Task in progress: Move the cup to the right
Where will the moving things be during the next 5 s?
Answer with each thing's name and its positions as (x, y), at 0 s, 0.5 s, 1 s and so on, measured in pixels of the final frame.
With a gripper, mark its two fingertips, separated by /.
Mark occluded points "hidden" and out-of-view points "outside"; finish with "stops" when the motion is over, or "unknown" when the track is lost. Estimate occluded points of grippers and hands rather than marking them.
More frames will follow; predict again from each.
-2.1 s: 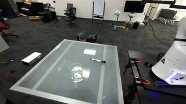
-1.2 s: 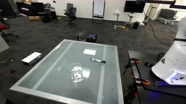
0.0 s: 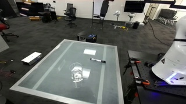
gripper: (101, 21)/(100, 23) (93, 31)/(92, 35) (88, 40)/(85, 46) (85, 45)/(83, 52) (85, 45)/(82, 52) (81, 49)/(78, 56) (79, 53)/(75, 61) (77, 57)/(74, 65) (77, 60)/(74, 69) (77, 61)/(74, 70) (77, 64)/(75, 69)

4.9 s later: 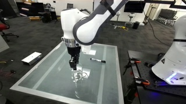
clear glass cup: (76, 72) (75, 70) (74, 68) (74, 61) (75, 52) (77, 45) (79, 42) (80, 41) (79, 42) stops
gripper: (77, 63)/(75, 69) (76, 66)/(76, 67) (76, 65)/(75, 66) (75, 56)/(75, 56) (78, 48)/(77, 48) (80, 42)/(80, 42) (82, 40)/(82, 40) (83, 39)/(82, 39) (82, 40)/(82, 40) (81, 40)/(81, 41) (81, 40)/(80, 40)

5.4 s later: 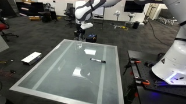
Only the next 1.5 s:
gripper: (82, 38)/(78, 40) (81, 35)/(75, 37) (79, 30)/(74, 33) (81, 29)/(76, 32)

